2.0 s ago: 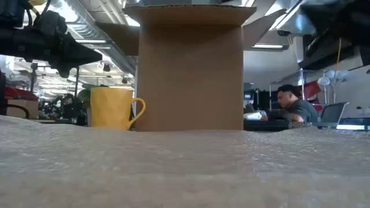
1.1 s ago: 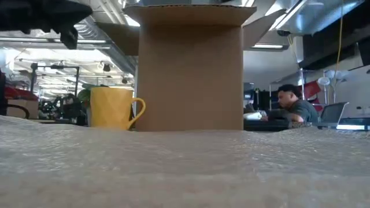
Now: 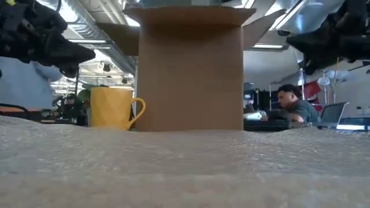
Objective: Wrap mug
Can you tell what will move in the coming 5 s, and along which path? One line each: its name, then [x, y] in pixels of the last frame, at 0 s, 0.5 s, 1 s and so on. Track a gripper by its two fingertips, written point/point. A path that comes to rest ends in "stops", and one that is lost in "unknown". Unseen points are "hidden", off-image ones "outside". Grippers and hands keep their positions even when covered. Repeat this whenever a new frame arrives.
right gripper: [286, 39]/[288, 41] [283, 55]/[286, 57] stops

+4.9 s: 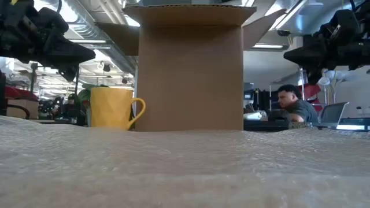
left gripper: [95, 54]/[93, 56] [95, 54]/[93, 56] [97, 55]/[95, 57] [96, 43]/[93, 44] [95, 39]/[93, 41] [99, 57]/[97, 58] [96, 66]/[94, 67] [95, 67]/[93, 69] stops
right gripper: [283, 55]/[286, 57] [283, 55]/[286, 57] [283, 55]/[286, 57] [295, 31]/[297, 33] [305, 14]/[308, 16] [317, 27]/[323, 29] [346, 10]/[357, 12] outside outside outside outside

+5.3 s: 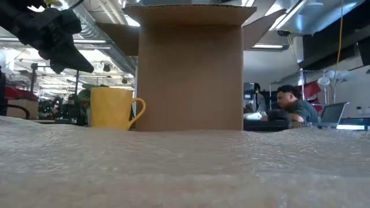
red and white mug: hidden hidden [324, 20] [286, 21] [247, 22] [217, 41] [193, 62] [190, 77] [207, 90] [236, 95] [216, 94]
right gripper: outside outside [338, 0]/[343, 0] [300, 2]/[306, 5] [262, 3]/[268, 10] [232, 22]/[239, 28] [209, 42]/[215, 47] [204, 56]/[210, 61] [218, 71]/[223, 74] [243, 76]/[246, 79] [221, 68]/[227, 70]

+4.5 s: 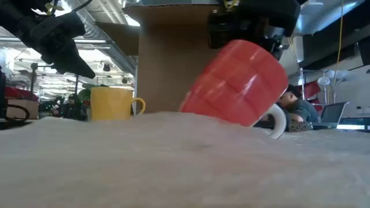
red and white mug: [236, 95] [216, 94] [196, 94] [194, 97] stops
cardboard box: [190, 70] [190, 70] [190, 70] [190, 70] [192, 72] [195, 74] [210, 75] [230, 75] [248, 76] stops
left gripper: [94, 76]/[92, 77] [95, 75]/[93, 75] [97, 73]/[94, 74] [96, 73]/[94, 73] [93, 71]/[91, 72] [79, 61]/[76, 63] [53, 48]/[50, 52] [38, 63]/[35, 65] [31, 94]/[27, 92] stops
right gripper: [243, 76]/[246, 79] [221, 68]/[227, 70] [198, 60]/[207, 62] [194, 61]/[204, 63] [200, 63]/[209, 66] [227, 75]/[232, 75] [265, 82]/[267, 79] [295, 96]/[298, 94] [322, 121]/[326, 120] [339, 131]/[343, 129] [340, 132]/[349, 131]

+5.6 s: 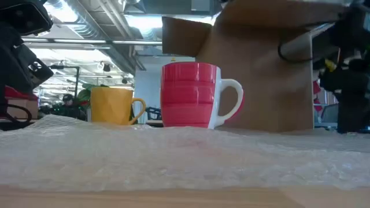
bubble wrap sheet: [186, 153] [186, 153] [191, 151] [207, 142] [223, 133] [229, 127] [233, 121] [236, 114] [232, 114] [228, 113] [224, 113]
left gripper: [32, 94]/[27, 92] [32, 94]/[27, 92] [32, 94]/[27, 92] [50, 93]/[47, 91] [68, 92]/[66, 90] [83, 96]/[81, 94] [97, 102]/[95, 100] [110, 107]/[109, 105] [118, 89]/[116, 87] [126, 70]/[124, 69] [134, 52]/[132, 50]
right gripper: [341, 134]/[356, 133] [330, 135]/[365, 136] [312, 120]/[366, 114] [293, 85]/[342, 96] [274, 51]/[317, 79] [250, 31]/[289, 66] [225, 16]/[261, 55] [199, 0]/[232, 44] [182, 10]/[213, 42] [165, 21]/[193, 41] [147, 31]/[173, 39]

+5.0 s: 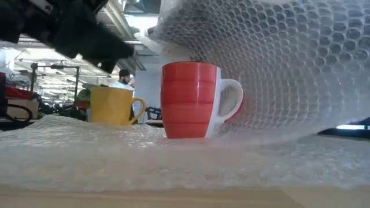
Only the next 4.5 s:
bubble wrap sheet: [224, 113] [222, 113] [220, 113] [218, 114] [216, 117] [214, 120] [211, 124] [207, 128] [203, 131] [200, 133]
left gripper: [134, 52]/[132, 50] [137, 33]/[134, 32] [140, 15]/[136, 14] [144, 5]/[139, 4] [150, 28]/[145, 23] [157, 51]/[151, 43] [168, 55]/[160, 50] [176, 58]/[168, 57] stops
right gripper: [147, 31]/[173, 39] [143, 41]/[169, 42] [139, 51]/[165, 45] [135, 59]/[161, 48] [132, 59]/[156, 49] [129, 58]/[151, 51] [136, 48]/[161, 50] [146, 38]/[172, 47] [171, 33]/[188, 40] [186, 30]/[198, 36]

